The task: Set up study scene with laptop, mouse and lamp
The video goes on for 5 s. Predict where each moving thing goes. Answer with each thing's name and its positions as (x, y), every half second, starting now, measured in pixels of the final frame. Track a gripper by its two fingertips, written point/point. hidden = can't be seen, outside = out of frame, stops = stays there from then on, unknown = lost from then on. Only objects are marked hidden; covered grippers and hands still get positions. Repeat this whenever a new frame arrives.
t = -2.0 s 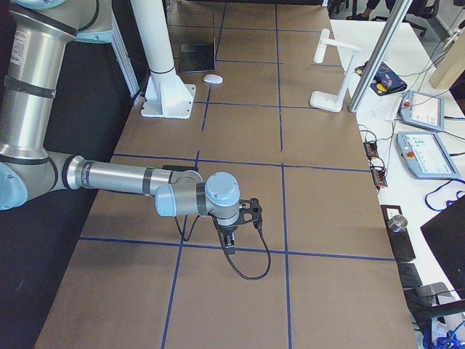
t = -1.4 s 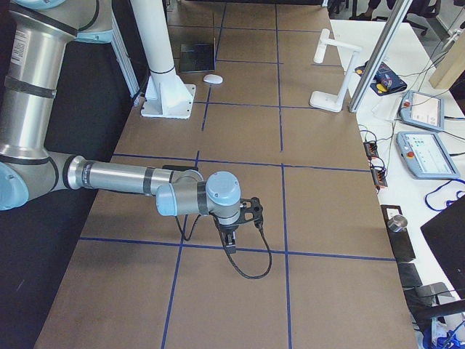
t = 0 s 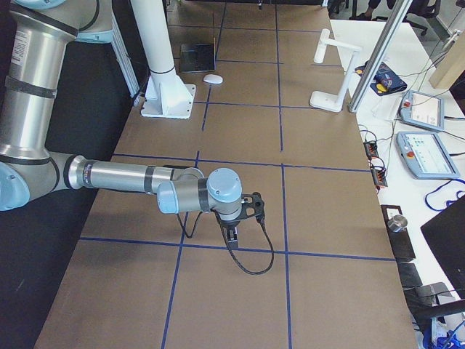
grey laptop: (199, 56) (199, 56) (199, 56) (199, 56) (199, 56) (201, 55) (203, 54) (213, 54) (223, 53) (239, 59) (258, 70)
robot's left gripper: (268, 7)/(260, 12) (257, 22)/(245, 23) (235, 21)/(221, 20) (228, 22)/(214, 21) (222, 25)/(209, 24) (218, 31)/(206, 29) (218, 33)/(215, 32) (225, 28)/(224, 28) (238, 21)/(237, 21) (257, 30)/(256, 30) (279, 42)/(278, 42)

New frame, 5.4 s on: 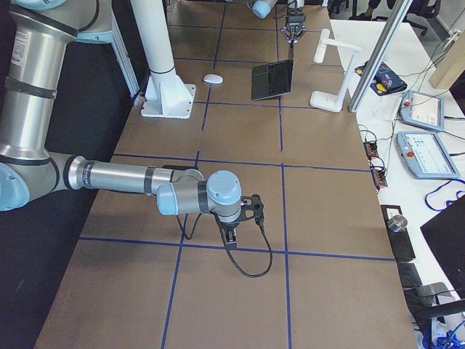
grey laptop: (273, 79) (277, 80) (282, 82) stops
robot's left gripper: (296, 52)/(295, 52) (304, 55)/(297, 56) (305, 42)/(293, 43) (293, 23)/(280, 27) (282, 14)/(271, 19) outside/(264, 3) outside/(256, 1) stops
robot's right gripper: (229, 219)/(232, 244) (229, 219)/(232, 243) (229, 218)/(233, 243) (232, 210)/(236, 235) (236, 194)/(238, 218) (236, 177)/(235, 200) (226, 173)/(222, 194) (212, 174)/(206, 195) (203, 176)/(198, 196) (194, 177)/(188, 195) (189, 182)/(183, 199)

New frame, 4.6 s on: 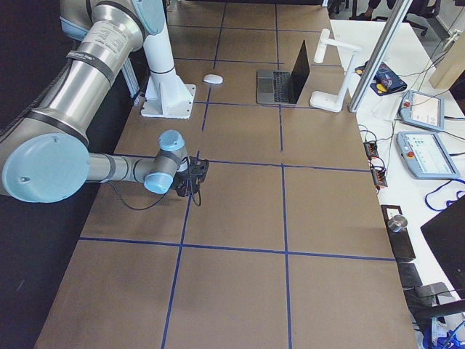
black mouse pad: (178, 179) (178, 179) (182, 175) (197, 164) (211, 152) (226, 141) (243, 131) (261, 121) (275, 114) stops
robot's left gripper: outside/(256, 1) outside/(255, 1) outside/(255, 1) outside/(255, 1) outside/(255, 1) outside/(255, 0) outside/(256, 0) outside/(256, 0) outside/(256, 0) outside (263, 10)/(257, 13)
robot's right gripper: (193, 177)/(187, 195) (189, 182)/(183, 199) (189, 186)/(186, 193) (191, 178)/(191, 178) (210, 163)/(210, 163) (239, 145)/(239, 145) (261, 122)/(261, 123) (281, 117)/(281, 117) (286, 114)/(285, 117) (290, 116)/(288, 129) (287, 133)/(290, 147)

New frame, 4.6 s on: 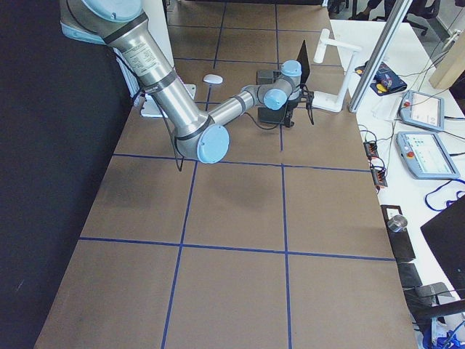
white computer mouse: (213, 79) (213, 79) (213, 79) (213, 79) (213, 79) (213, 79) (213, 79) (216, 78) (221, 78) (229, 79) (250, 89)
robot's left gripper: outside/(260, 1) (262, 11)/(257, 14) (256, 25)/(251, 29) (246, 44)/(242, 50) (227, 62)/(222, 69) (212, 70)/(208, 78) (208, 75)/(204, 83) (209, 77)/(205, 84) (214, 77)/(211, 82) (224, 79)/(222, 84) (243, 88)/(242, 93)
robot's right gripper: (290, 118)/(288, 131) (286, 136)/(289, 151) (268, 175)/(278, 193) (239, 211)/(248, 233) (234, 213)/(243, 235) stops

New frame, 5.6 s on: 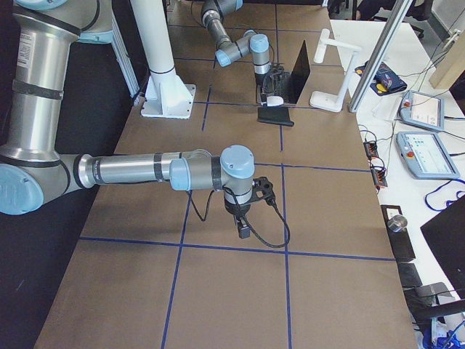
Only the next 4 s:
white computer mouse: (273, 101) (274, 107) (276, 112) stops
robot's left gripper: (265, 100)/(265, 107) (272, 109)/(271, 116) (271, 110)/(271, 118) (269, 103)/(268, 112) (259, 78)/(257, 86) (262, 51)/(258, 58) (270, 19)/(264, 27) outside/(256, 4) outside/(250, 1)
robot's right gripper: (234, 212)/(242, 235) (234, 212)/(242, 235) (234, 212)/(242, 235) (237, 211)/(244, 234) (237, 211)/(245, 234) (237, 211)/(242, 235) (233, 217)/(237, 241) stops

